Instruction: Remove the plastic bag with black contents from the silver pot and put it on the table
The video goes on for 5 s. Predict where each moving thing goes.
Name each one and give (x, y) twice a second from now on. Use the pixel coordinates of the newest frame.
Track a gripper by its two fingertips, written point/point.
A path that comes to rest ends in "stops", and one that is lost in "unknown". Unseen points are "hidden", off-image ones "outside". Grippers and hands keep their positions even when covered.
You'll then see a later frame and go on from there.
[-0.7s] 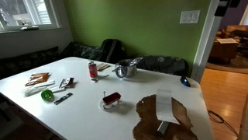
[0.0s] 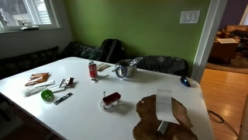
black robot gripper: outside outside (168, 18)/(181, 13) (157, 29)/(169, 23) (155, 33)/(165, 24) (157, 35)/(166, 25) (159, 38)/(165, 27) (158, 40)/(161, 31) (155, 41)/(155, 35) (148, 46)/(150, 40) (142, 50)/(145, 45)

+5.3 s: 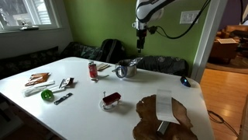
clear plastic bag with black contents: (133, 63) (133, 63) (133, 63) (133, 63) (133, 60) (144, 59) (157, 59) (169, 59) (164, 67) (160, 76) (156, 83)
black robot gripper: (139, 52)/(142, 48) (138, 56)/(141, 50) (136, 61)/(138, 56) (137, 60)/(137, 59) (135, 55)/(135, 53) (146, 53)/(147, 51) (159, 51)/(160, 49) (171, 50)/(172, 48) (166, 54)/(166, 51) (160, 59)/(161, 54) (155, 63)/(156, 57)

